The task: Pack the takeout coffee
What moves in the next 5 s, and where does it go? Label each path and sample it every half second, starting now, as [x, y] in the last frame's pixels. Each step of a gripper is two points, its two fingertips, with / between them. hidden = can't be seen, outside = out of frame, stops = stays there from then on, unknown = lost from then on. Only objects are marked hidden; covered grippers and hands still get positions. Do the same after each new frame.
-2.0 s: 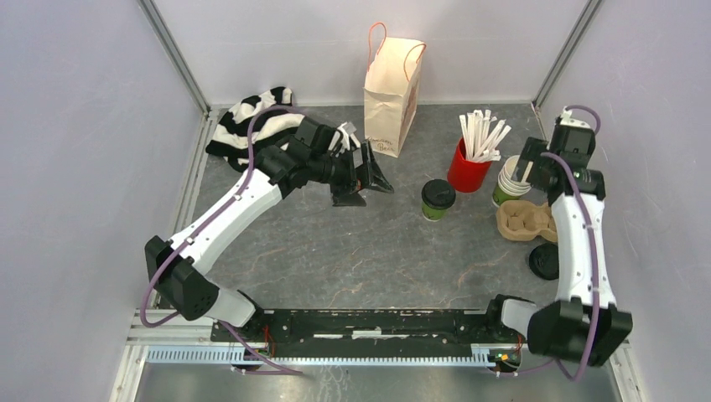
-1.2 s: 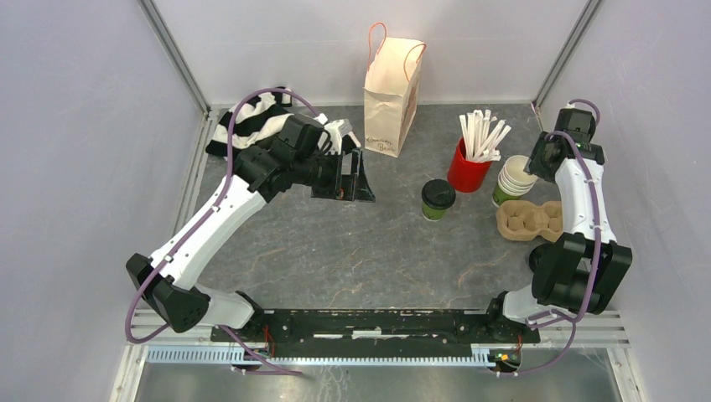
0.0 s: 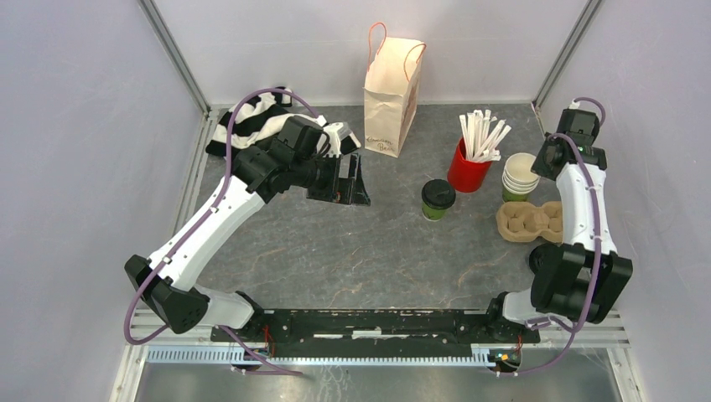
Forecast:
green paper cup: [520, 174] [518, 169] [519, 166] [511, 162] [443, 176] [380, 198] [374, 267] stops
robot's left gripper: [341, 199]/[369, 203] [338, 201]/[366, 204] [336, 201]/[365, 204] [337, 201]/[365, 204] [335, 200]/[364, 203] [291, 166]/[324, 164] [295, 156]/[328, 151] [298, 157]/[331, 151] [312, 156]/[344, 151] [333, 166]/[364, 162] [336, 168]/[367, 165]
robot's right gripper: [542, 172]/[542, 172] [538, 166]/[538, 166] [538, 165]/[538, 165] [544, 164]/[544, 164] [572, 115]/[572, 115] [389, 189]/[389, 189] [380, 251]/[380, 251] [391, 230]/[409, 217] [522, 219]/[552, 234] [541, 236]/[560, 251] [538, 243]/[548, 251]

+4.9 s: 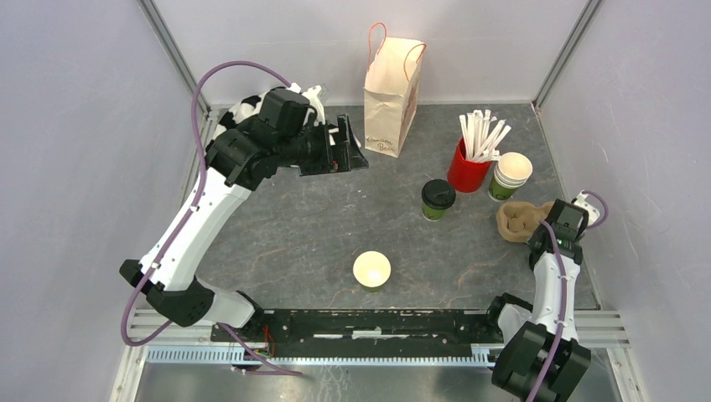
black plastic lid: [545, 261] [545, 261] [545, 261] [545, 261] [545, 261] hidden hidden [545, 261] hidden [460, 137] [429, 143]
robot's left gripper: [336, 168]/[366, 164] [336, 168]/[367, 165] [337, 168]/[367, 165] [337, 168]/[367, 165] [337, 168]/[367, 166] [336, 168]/[367, 166] [336, 168]/[367, 166] [336, 168]/[367, 166] [337, 169]/[368, 167] [337, 170]/[368, 168] [352, 164]/[378, 156]
robot's right gripper: [539, 242]/[550, 250] [538, 245]/[544, 249] [542, 247]/[542, 247] [543, 247]/[543, 247] [545, 238]/[554, 245] [539, 251]/[546, 255] [539, 251]/[542, 253] [541, 252]/[541, 252] [553, 235]/[553, 235] [513, 136]/[513, 136] [395, 150]/[395, 150]

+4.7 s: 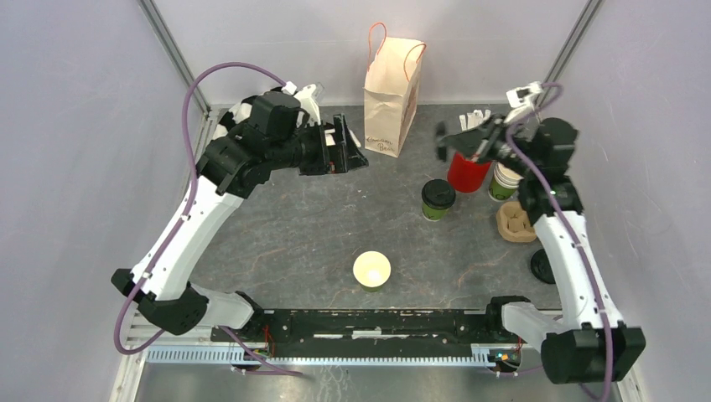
black plastic lid: [441, 141] [419, 144] [397, 148] [375, 151] [373, 153] [372, 155] [370, 157] [370, 174] [372, 213] [374, 252] [372, 268]
robot's left gripper: [337, 165]/[367, 163] [356, 171]/[379, 159] [362, 157]/[378, 144] [359, 156]/[375, 141] [356, 151]/[375, 140] [360, 152]/[379, 144] [359, 156]/[380, 152] [358, 159]/[379, 157] [346, 170]/[371, 170] [363, 243]/[391, 256] [360, 255]/[387, 271]
robot's right gripper: [444, 137]/[444, 137] [387, 152]/[387, 152] [385, 147]/[385, 147] [385, 145]/[385, 145] [384, 147]/[384, 147] [382, 148]/[382, 148] [381, 147]/[381, 147] [379, 147]/[379, 147] [411, 135]/[418, 139] [451, 150]/[469, 150] [448, 161]/[467, 161]

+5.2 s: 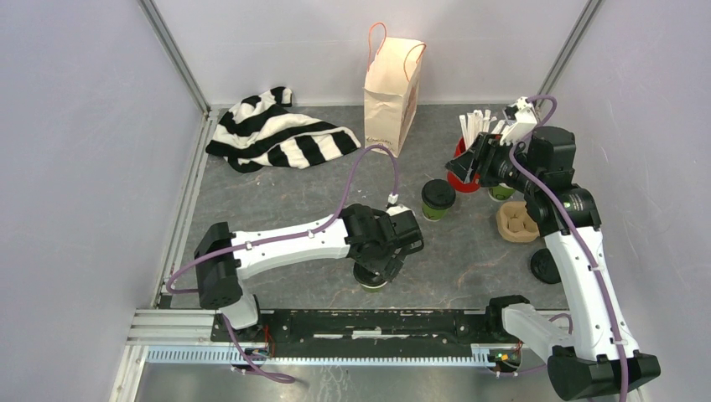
robot's left gripper: [358, 257]/[385, 273] [359, 255]/[387, 273] [358, 255]/[387, 272] [357, 255]/[386, 272] [358, 255]/[387, 272] [356, 256]/[386, 273] [356, 256]/[385, 273] [356, 256]/[386, 273] [357, 255]/[387, 272] [362, 249]/[393, 266] [322, 242]/[353, 238]
robot's right gripper: [447, 163]/[465, 163] [446, 166]/[463, 165] [445, 166]/[463, 166] [444, 168]/[461, 167] [444, 168]/[461, 167] [444, 168]/[461, 167] [444, 169]/[461, 169] [443, 170]/[461, 169] [443, 170]/[461, 169] [443, 170]/[461, 169] [408, 216]/[429, 210]

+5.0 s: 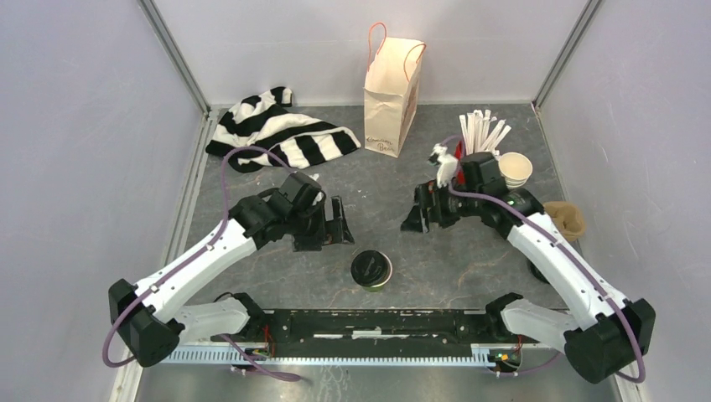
robot's left gripper: [323, 247]/[352, 241] [342, 269]/[360, 257] [352, 266]/[363, 257] [353, 264]/[364, 255] [353, 265]/[363, 256] [351, 266]/[364, 256] [351, 270]/[362, 261] [355, 273]/[365, 267] stops
robot's right gripper: [402, 226]/[422, 218] [380, 263]/[397, 252] [378, 267]/[388, 259] [379, 266]/[387, 260] [380, 265]/[390, 259] [384, 262]/[390, 257] [384, 261]/[390, 257] [383, 268]/[396, 259] [379, 280]/[392, 269] [379, 279]/[390, 267] [379, 262]/[393, 251]

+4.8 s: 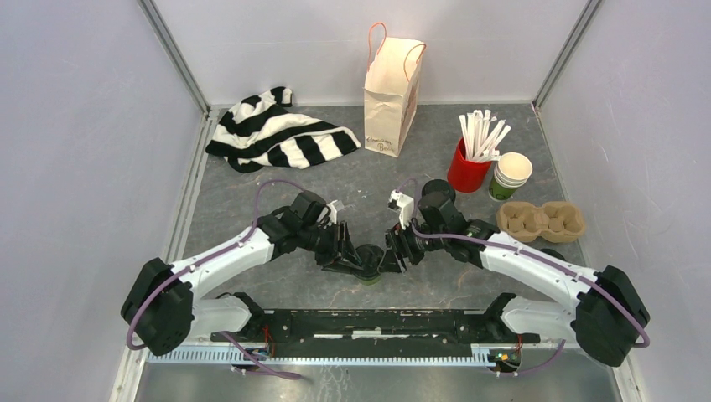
robot's left gripper: [352, 271]/[363, 267] [348, 262]/[366, 256] [347, 259]/[360, 254] [348, 260]/[359, 256] [343, 262]/[360, 257] [331, 251]/[343, 247] [335, 261]/[345, 257] stops

